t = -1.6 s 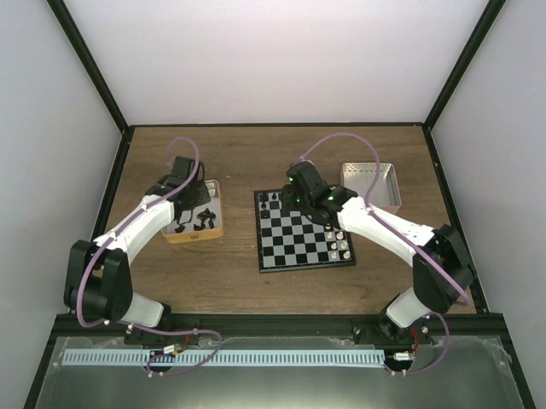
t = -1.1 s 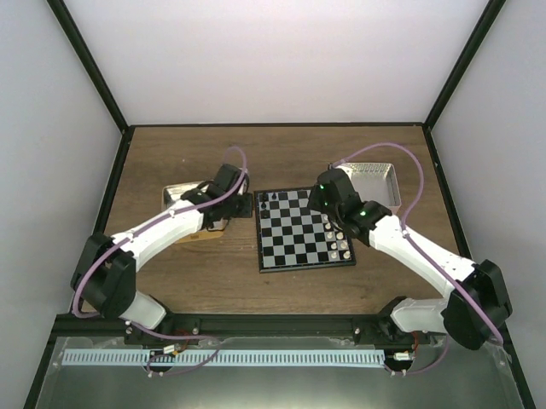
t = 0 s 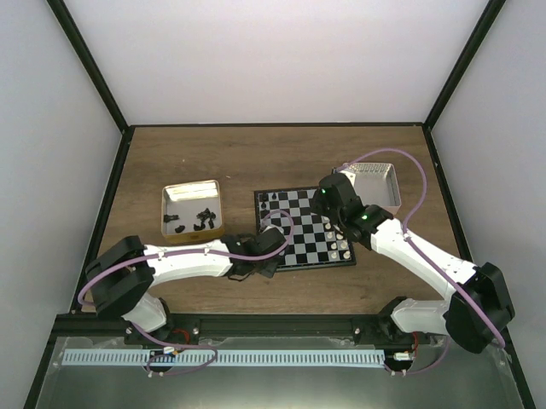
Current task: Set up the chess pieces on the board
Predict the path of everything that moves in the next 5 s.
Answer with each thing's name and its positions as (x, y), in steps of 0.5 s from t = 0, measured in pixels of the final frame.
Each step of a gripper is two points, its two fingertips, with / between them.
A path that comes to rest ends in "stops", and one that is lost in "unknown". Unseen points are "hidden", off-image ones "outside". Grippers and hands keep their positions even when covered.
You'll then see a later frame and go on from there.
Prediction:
robot's left gripper: (268, 258)/(270, 260) (267, 257)/(273, 259) (260, 244)/(276, 249) (216, 210)/(233, 206) (191, 216)/(209, 205) (195, 216)/(212, 209) (195, 217)/(208, 213) (195, 208)/(208, 204) stops

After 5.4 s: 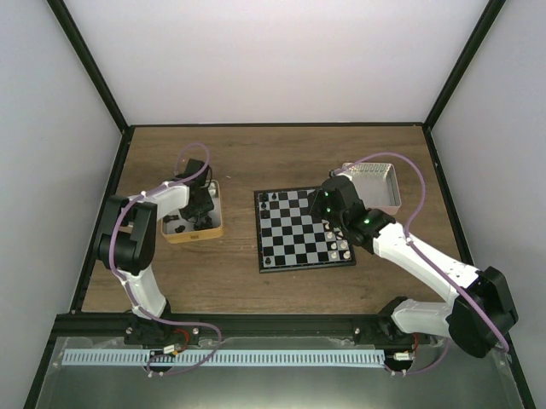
tall black chess piece: hidden hidden hidden (272, 208) (277, 207) (278, 207) (276, 197) (275, 189) stops
robot's left gripper: (192, 211)/(205, 206) (198, 206)/(211, 201) (240, 207)/(253, 203) (265, 217)/(274, 207) (269, 218)/(275, 205) (270, 218)/(276, 204) (267, 215)/(276, 194) (263, 188)/(271, 185) (270, 189)/(274, 189) stops
robot's right gripper: (309, 195)/(318, 198) (301, 198)/(311, 201) (283, 213)/(299, 213) (274, 217)/(285, 210) (268, 219)/(274, 214) (266, 211)/(268, 209) (268, 203)/(270, 202) (274, 182)/(275, 184) stops

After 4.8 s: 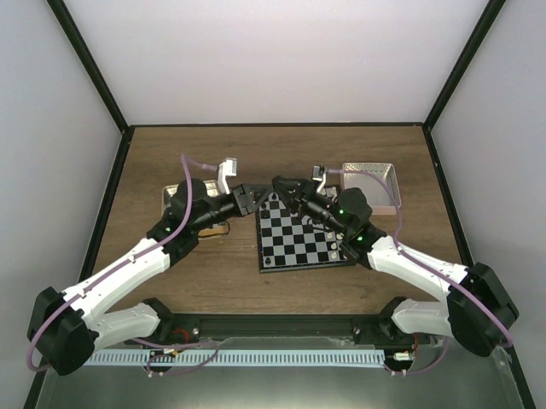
tall black chess piece: (274, 187) (273, 187) (267, 203) hidden hidden hidden hidden hidden hidden hidden (265, 222)
robot's left gripper: (269, 189)/(273, 188) (272, 189)/(273, 189) (263, 207)/(265, 207) (253, 238)/(255, 239) (264, 236)/(266, 237) (259, 227)/(274, 232) (264, 232)/(274, 235) (263, 234)/(272, 236) (266, 226)/(270, 227) (264, 220)/(268, 220) (263, 217)/(268, 218)
robot's right gripper: (273, 181)/(272, 184) (270, 183)/(270, 185) (278, 187)/(287, 200) (310, 203)/(326, 215) (323, 201)/(340, 213) (336, 201)/(354, 214) stops

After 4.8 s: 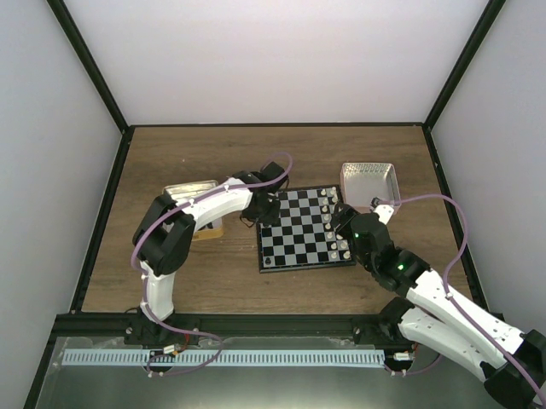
tall black chess piece: hidden hidden hidden hidden hidden hidden hidden hidden hidden (213, 194) (247, 203)
robot's left gripper: (263, 218)/(268, 219) (260, 217)/(270, 219) (246, 199)/(262, 200) (186, 200)/(205, 193) (180, 222)/(195, 210) (167, 221)/(181, 211) (168, 220)/(178, 212) (170, 214)/(173, 211) (180, 206)/(182, 203) (215, 200)/(217, 199) (263, 210)/(265, 210)
robot's right gripper: (338, 204)/(357, 217) (338, 204)/(357, 217) (337, 205)/(356, 217) (322, 197)/(341, 207) (315, 198)/(334, 207) (312, 198)/(331, 207) (311, 200)/(330, 208) (311, 200)/(330, 208) (311, 200)/(330, 208) (292, 201)/(309, 206) (277, 197)/(291, 202)

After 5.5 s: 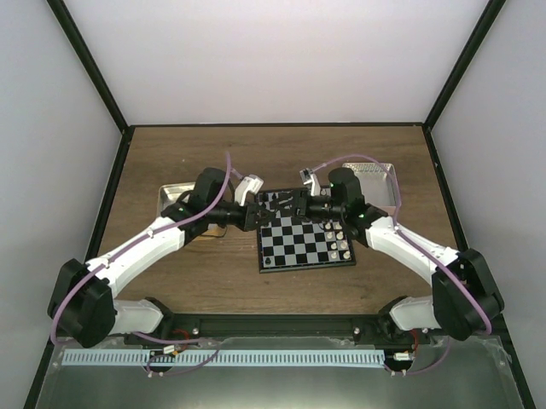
tall black chess piece: (275, 212) (278, 211) (279, 209) (281, 207) hidden hidden hidden hidden hidden hidden (265, 232)
robot's left gripper: (273, 216)/(275, 217) (271, 209)/(280, 214) (274, 209)/(281, 211) (279, 208)/(281, 208) (271, 213)/(273, 213) (262, 233)/(264, 234) (265, 231)/(268, 232) (262, 230)/(266, 231) (262, 231)/(267, 232) (261, 230)/(270, 232) (247, 206)/(261, 209)
robot's right gripper: (273, 203)/(279, 207) (277, 209)/(278, 212) (280, 202)/(280, 206) (280, 202)/(280, 206) (290, 192)/(296, 209) (325, 191)/(337, 207) (332, 194)/(346, 210) (333, 199)/(347, 215) stops

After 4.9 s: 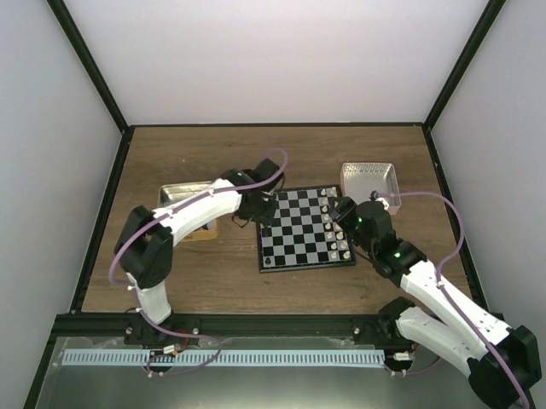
small black chess piece: hidden (196, 222) hidden hidden hidden hidden hidden hidden hidden hidden (258, 187)
robot's left gripper: (255, 215)/(268, 218) (197, 213)/(210, 211) (195, 221)/(206, 218) (200, 221)/(205, 219) (199, 209)/(204, 208) (191, 212)/(204, 207) (185, 207)/(197, 199) (184, 199)/(191, 195) (187, 201)/(190, 198) (197, 183)/(201, 180) (242, 187)/(244, 183)
robot's right gripper: (333, 199)/(347, 215) (327, 203)/(343, 217) (325, 204)/(341, 218) (325, 204)/(340, 218) (324, 204)/(340, 218) (324, 204)/(340, 218) (324, 203)/(339, 218) (324, 203)/(340, 217) (322, 203)/(338, 216) (282, 200)/(298, 204) (254, 189)/(267, 192)

